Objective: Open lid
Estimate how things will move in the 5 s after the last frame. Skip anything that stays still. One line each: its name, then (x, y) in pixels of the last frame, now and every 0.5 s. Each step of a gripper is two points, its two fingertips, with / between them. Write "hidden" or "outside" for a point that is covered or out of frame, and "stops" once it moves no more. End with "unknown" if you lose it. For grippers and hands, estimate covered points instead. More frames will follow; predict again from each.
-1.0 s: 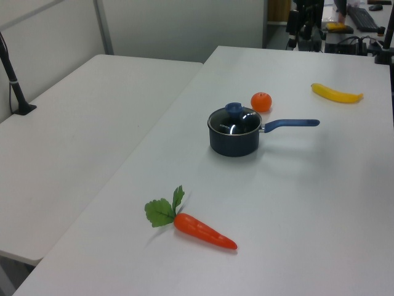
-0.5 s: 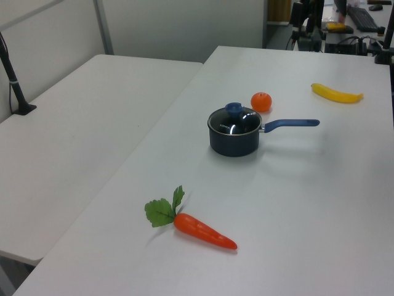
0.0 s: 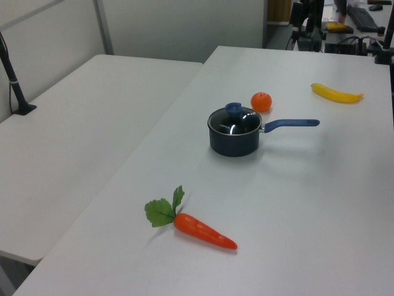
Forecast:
glass lid with blue knob: (235, 120) (235, 120) (235, 120) (235, 120) (235, 120) (235, 120) (235, 120) (235, 119) (238, 115) (253, 101) (280, 95)
gripper: (308, 32)/(295, 39) (310, 28)/(297, 35) (305, 33)/(292, 40) (274, 61)/(255, 65) (255, 86)/(233, 90) (254, 104)/(229, 108) (248, 104)/(224, 108) (245, 110)/(223, 114) (240, 112)/(226, 115) (253, 93)/(239, 96) (291, 81)/(280, 83)

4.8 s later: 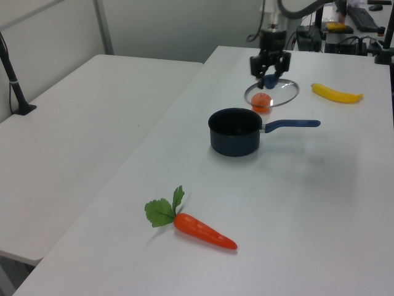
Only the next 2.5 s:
glass lid with blue knob: (272, 92) (291, 100) (299, 108) (299, 113) stops
gripper: (274, 86)/(261, 89) (302, 92)/(292, 95) (299, 102)/(289, 105) (301, 108)/(291, 111) (306, 104)/(293, 109) (310, 65)/(298, 74)

